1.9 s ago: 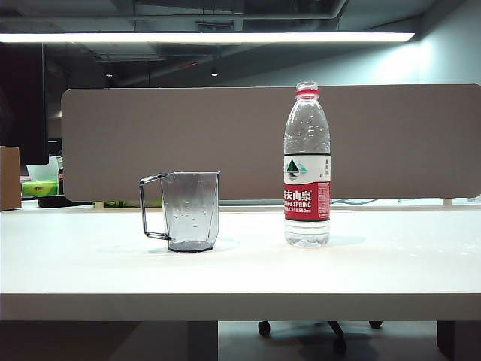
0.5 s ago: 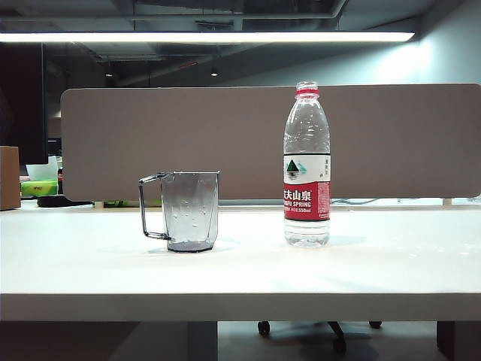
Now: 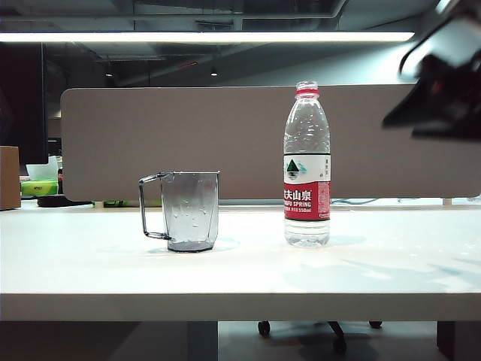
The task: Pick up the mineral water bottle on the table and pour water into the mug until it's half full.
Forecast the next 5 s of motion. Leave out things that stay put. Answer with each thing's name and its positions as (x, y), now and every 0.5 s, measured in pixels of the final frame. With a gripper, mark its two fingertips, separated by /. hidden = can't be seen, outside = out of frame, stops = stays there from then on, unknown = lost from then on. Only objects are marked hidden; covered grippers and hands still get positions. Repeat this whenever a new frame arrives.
clear water bottle with red label: (307, 167) (307, 167) (307, 167) (310, 167) (294, 161) (287, 150) (291, 147) (301, 147) (301, 143) (298, 136) (287, 139)
robot's right gripper: (388, 121)/(418, 130) (324, 192)/(374, 197) (287, 181)/(332, 186) (287, 184)/(318, 187) (285, 185)/(305, 180) (286, 166)/(298, 148) (311, 165)/(314, 144) (316, 162)/(314, 140) (321, 158)/(318, 135) (312, 147)/(310, 124) (297, 162)/(306, 141)

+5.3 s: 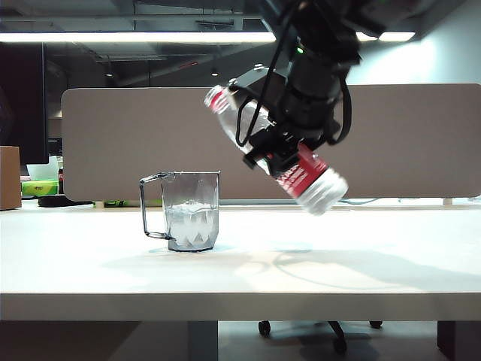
clear water bottle with red label: (274, 150) (283, 148) (282, 167) stops
robot's right gripper: (276, 172)/(295, 159) (272, 158)/(295, 160) (260, 184)/(296, 187) (273, 184)/(323, 189) (345, 120)/(345, 120) (404, 74)/(405, 74) (479, 35)/(479, 35) outside outside outside outside

